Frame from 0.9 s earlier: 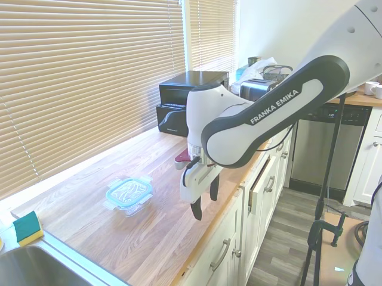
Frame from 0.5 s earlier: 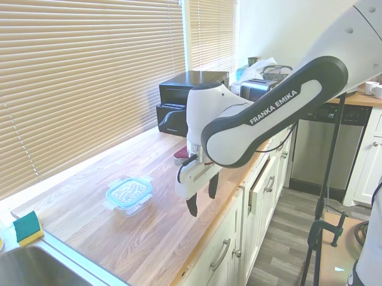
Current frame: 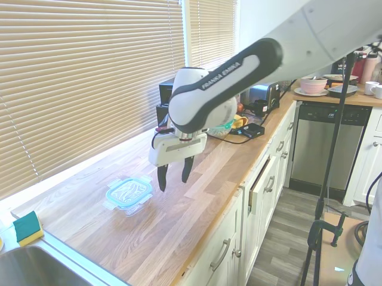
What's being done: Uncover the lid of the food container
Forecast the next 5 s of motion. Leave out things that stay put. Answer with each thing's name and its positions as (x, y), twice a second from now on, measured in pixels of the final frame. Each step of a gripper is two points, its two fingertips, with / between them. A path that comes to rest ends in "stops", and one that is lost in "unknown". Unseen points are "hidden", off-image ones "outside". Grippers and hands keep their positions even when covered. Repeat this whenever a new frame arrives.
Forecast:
clear container lid with blue rim: (129, 192) (129, 192) (129, 192) (129, 192) (129, 192) (129, 192) (129, 191) (125, 188) (121, 189) (128, 212) (137, 223)
robot gripper: (162, 191)/(184, 182) (149, 185)/(171, 182) (141, 181)/(161, 182) (140, 183)/(157, 184) (139, 185)/(153, 186) (139, 186)/(150, 185) (140, 184)/(148, 181) (135, 176)/(142, 175) (126, 173)/(131, 172) (126, 191)/(131, 190) (137, 214)/(140, 212)

